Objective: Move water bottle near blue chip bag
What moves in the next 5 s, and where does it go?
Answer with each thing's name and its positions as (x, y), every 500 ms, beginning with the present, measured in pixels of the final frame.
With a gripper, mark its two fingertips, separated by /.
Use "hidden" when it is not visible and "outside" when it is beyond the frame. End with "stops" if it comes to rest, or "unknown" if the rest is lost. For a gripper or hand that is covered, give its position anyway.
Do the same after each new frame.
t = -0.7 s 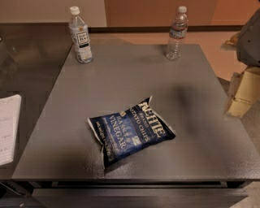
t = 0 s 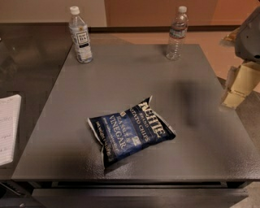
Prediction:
robot gripper with yellow fingers: (222, 109)/(221, 43) (211, 93)/(217, 36) (200, 77)/(214, 29) (190, 63)/(211, 22) (178, 58)/(204, 23) (169, 54)/(193, 25) (167, 48)/(184, 28) (166, 42)/(175, 31) (168, 38)/(173, 30) (172, 38)/(176, 29) (177, 43)/(180, 32)

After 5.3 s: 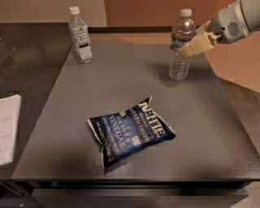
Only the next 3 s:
clear plastic water bottle: (182, 46) (183, 59) (179, 72) (175, 76) (171, 79) stops
robot gripper with yellow fingers: (181, 52)/(184, 39) (182, 66)/(186, 51) (180, 80)/(183, 63) (176, 85)/(180, 67) (172, 88)/(176, 70) (174, 91)/(176, 66) (182, 104)/(179, 54)

